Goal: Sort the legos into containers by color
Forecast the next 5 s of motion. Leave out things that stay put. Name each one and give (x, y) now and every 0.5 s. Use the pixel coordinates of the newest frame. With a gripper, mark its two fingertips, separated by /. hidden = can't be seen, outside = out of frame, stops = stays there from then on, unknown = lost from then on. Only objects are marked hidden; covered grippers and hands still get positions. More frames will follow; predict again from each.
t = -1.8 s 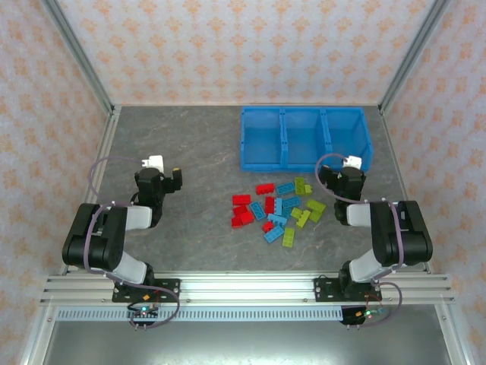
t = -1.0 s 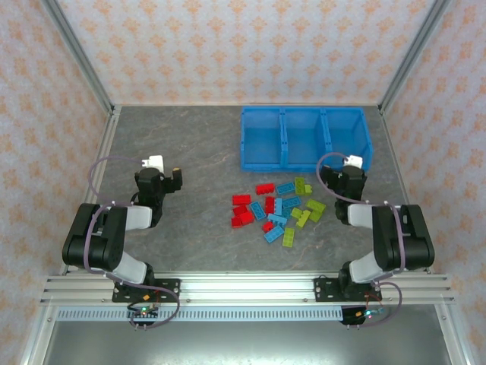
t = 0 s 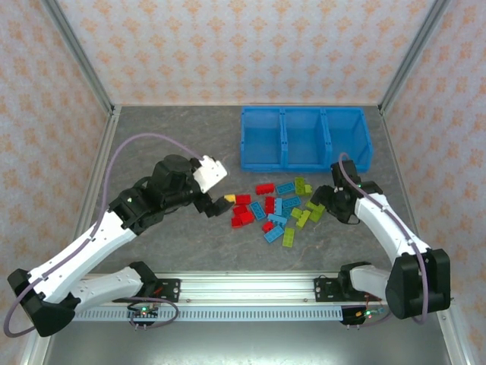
long green brick: (315, 205) (315, 202) (315, 197) (320, 189) (346, 136) (342, 151) hidden hidden hidden hidden hidden
robot's left gripper: (214, 167)/(233, 195) (215, 193)/(226, 222) (215, 190)/(227, 219) (214, 189)/(226, 218) (213, 189)/(226, 217) (213, 188)/(226, 217) (218, 169)/(237, 181) (251, 185)/(267, 192) (260, 186)/(269, 193) (263, 189)/(267, 192) (264, 147)/(269, 150)
robot's right gripper: (318, 201)/(336, 212) (315, 204)/(327, 211) (320, 200)/(324, 203) (327, 193)/(328, 193) (353, 143)/(354, 143) (344, 138)/(349, 143) (327, 135)/(336, 142) (308, 170)/(323, 177) stops

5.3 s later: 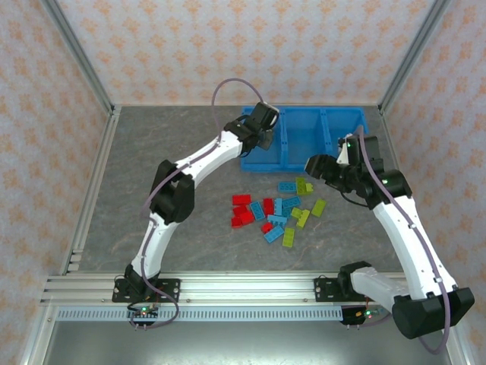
long blue brick: (287, 186) (287, 186) (287, 186) (282, 186) (277, 186) (276, 186) (275, 186) hidden hidden (295, 138) (295, 138)
robot's left gripper: (260, 131)/(264, 133) (252, 133)/(262, 138) (215, 154)/(231, 173) (212, 177)/(224, 200) (207, 176)/(221, 200) (207, 175)/(221, 200) (208, 176)/(221, 200) (209, 176)/(222, 201) (209, 176)/(222, 201) (212, 178)/(224, 203) (214, 180)/(226, 206)
robot's right gripper: (309, 167)/(325, 175) (314, 169)/(332, 180) (280, 184)/(300, 188) (276, 187)/(293, 189) (266, 184)/(285, 186) (267, 182)/(286, 186) (268, 183)/(284, 185) (295, 134)/(312, 140) (295, 121)/(318, 129) (315, 154)/(337, 163) (305, 185)/(318, 190)

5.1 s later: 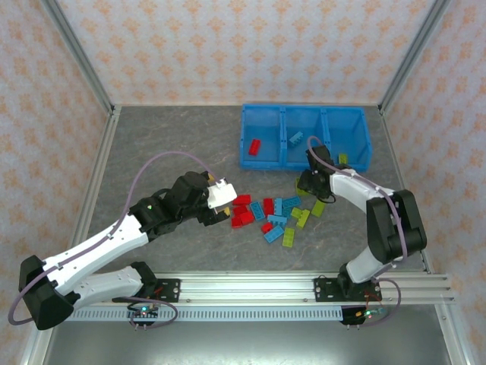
long green brick: (300, 186) (297, 187) (295, 189) (293, 189) (293, 189) (293, 189) (294, 189) (295, 189) hidden hidden (349, 142)
robot's left gripper: (215, 180)/(226, 206) (214, 180)/(226, 207) (215, 180)/(227, 207) (215, 180)/(227, 207) (214, 179)/(226, 206) (215, 180)/(227, 208) (215, 180)/(227, 208) (215, 180)/(227, 208) (215, 180)/(227, 208) (214, 180)/(227, 208) (210, 163)/(233, 182)
robot's right gripper: (304, 184)/(316, 189) (305, 186)/(314, 190) (314, 183)/(319, 185) (357, 130)/(361, 133) (346, 130)/(356, 139) (290, 171)/(307, 175) (288, 193)/(303, 193) (299, 180)/(307, 180) (347, 137)/(353, 141) (342, 129)/(354, 140) (288, 159)/(312, 169)

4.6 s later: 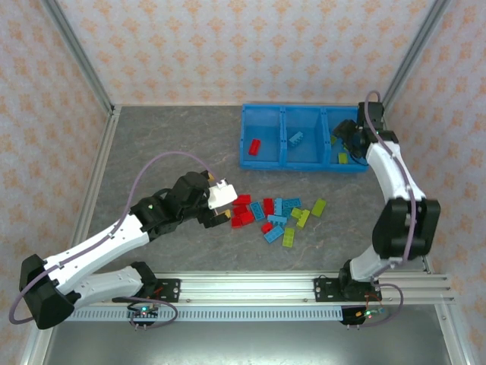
long red brick: (241, 199) (241, 199) hidden hidden hidden hidden hidden hidden (267, 139) stops
robot's left gripper: (214, 180)/(227, 209) (213, 163)/(238, 176) (232, 194)/(257, 194) (233, 199)/(251, 199) (235, 185)/(251, 185) (255, 126)/(270, 125) (253, 123)/(273, 124) (223, 143)/(244, 155) (211, 185)/(225, 211) stops
robot's right gripper: (339, 132)/(351, 144) (286, 166)/(311, 175) (289, 175)/(315, 182) (290, 179)/(316, 187) (291, 179)/(317, 186) (298, 175)/(324, 184) (303, 177)/(329, 186) (296, 187)/(319, 196) (291, 192)/(309, 200) (280, 198)/(299, 205) (279, 193)/(294, 200)

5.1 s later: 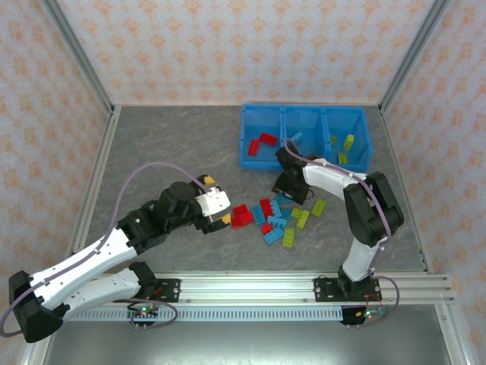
long green brick: (318, 208) (318, 208) (318, 208) (318, 208) (318, 208) (318, 208) (318, 208) (323, 197) (334, 167) (346, 138) (341, 133)
small red brick: (247, 217) (236, 224) stops
small red brick: (236, 222) (221, 231) stops
long blue brick: (286, 198) (292, 199) (293, 199) (293, 199) (305, 152) (306, 145) stops
robot's right gripper: (280, 193)/(294, 200) (287, 177)/(301, 185) (284, 190)/(303, 195) (290, 197)/(297, 198) (308, 145)/(313, 147) (301, 131)/(314, 136) (323, 184)/(342, 196) (313, 206)/(329, 214) (317, 206)/(323, 210) (352, 142)/(357, 146) (345, 125)/(357, 134)

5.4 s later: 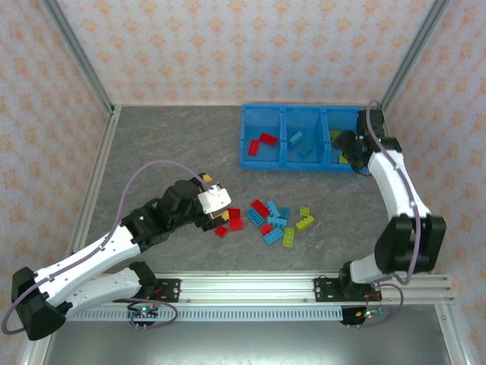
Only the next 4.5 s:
long green brick: (305, 222) (305, 222) (305, 225) hidden hidden (343, 144) (337, 146) stops
robot's left gripper: (212, 181)/(226, 210) (214, 183)/(227, 211) (214, 184)/(227, 212) (213, 183)/(227, 212) (213, 183)/(227, 211) (211, 181)/(225, 209) (212, 182)/(226, 210) (214, 184)/(227, 212) (220, 188)/(231, 218) (219, 187)/(230, 217)
robot's right gripper: (338, 144)/(352, 157) (303, 211)/(322, 223) (296, 223)/(314, 233) (313, 222)/(317, 224) (345, 146)/(349, 149) (342, 133)/(352, 140) (323, 158)/(337, 166) (300, 203)/(316, 206) (303, 210)/(311, 212) (346, 151)/(352, 155)

